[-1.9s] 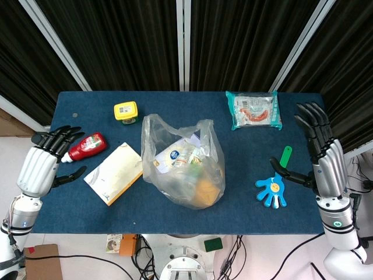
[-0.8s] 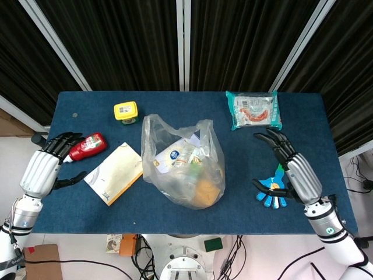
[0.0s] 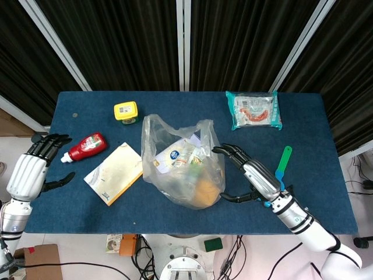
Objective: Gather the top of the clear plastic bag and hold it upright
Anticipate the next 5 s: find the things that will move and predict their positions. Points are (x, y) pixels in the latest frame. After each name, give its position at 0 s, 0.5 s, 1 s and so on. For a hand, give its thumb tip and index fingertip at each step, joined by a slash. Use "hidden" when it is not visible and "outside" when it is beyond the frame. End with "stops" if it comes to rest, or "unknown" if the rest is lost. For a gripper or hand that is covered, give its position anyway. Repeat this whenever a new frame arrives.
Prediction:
left robot hand: (75, 173)/(72, 139) (69, 172)/(65, 138) (65, 172)/(60, 137) (64, 172)/(58, 137) (62, 171)/(57, 136) (61, 171)/(56, 136) (68, 158)/(60, 120) (91, 150)/(84, 108) (125, 146)/(121, 99) (142, 138)/(137, 91) (161, 135)/(157, 85)
right robot hand: (220, 194)/(212, 150) (208, 195)/(196, 151) (198, 195)/(186, 148) (191, 193)/(180, 146) (188, 189)/(174, 147) (195, 187)/(173, 152) (204, 187)/(182, 162) (206, 189)/(183, 168) (203, 192)/(180, 170) stops

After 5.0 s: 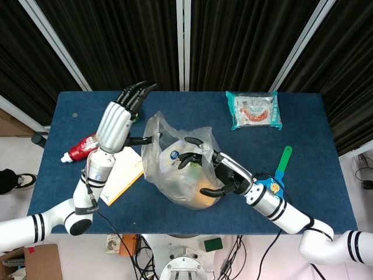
left robot hand: (161, 135)/(157, 85) (169, 136)/(166, 85) (173, 138)/(171, 87) (168, 128)/(159, 72) (168, 131)/(160, 73) (169, 133)/(161, 73) (174, 137)/(169, 76) (178, 140)/(178, 79) (179, 136)/(178, 75) (180, 136)/(179, 75) (182, 136)/(182, 75)
right robot hand: (200, 191)/(178, 169) (200, 189)/(179, 167) (202, 188)/(180, 166) (200, 187)/(179, 164) (198, 179)/(178, 157) (203, 175)/(184, 151) (194, 177)/(178, 152) (179, 184)/(163, 156) (174, 189)/(156, 163) (177, 188)/(158, 159) (180, 188)/(161, 157)

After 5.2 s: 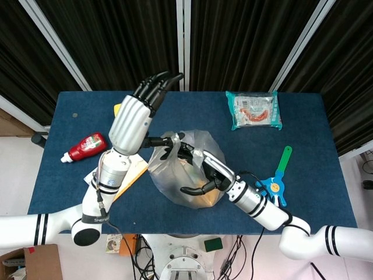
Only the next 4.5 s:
left robot hand: (184, 135)/(183, 75) (185, 135)/(186, 76) (192, 139)/(197, 79) (196, 140)/(206, 81) (191, 134)/(202, 75) (173, 130)/(184, 72) (159, 131)/(167, 80) (147, 134)/(150, 91) (119, 132)/(121, 94) (90, 113)/(91, 85)
right robot hand: (181, 189)/(161, 159) (174, 190)/(154, 160) (163, 191)/(144, 162) (157, 193)/(139, 165) (157, 195)/(138, 170) (164, 193)/(146, 173) (169, 183)/(152, 164) (170, 168)/(153, 150) (164, 157)/(148, 135) (159, 158)/(142, 133)

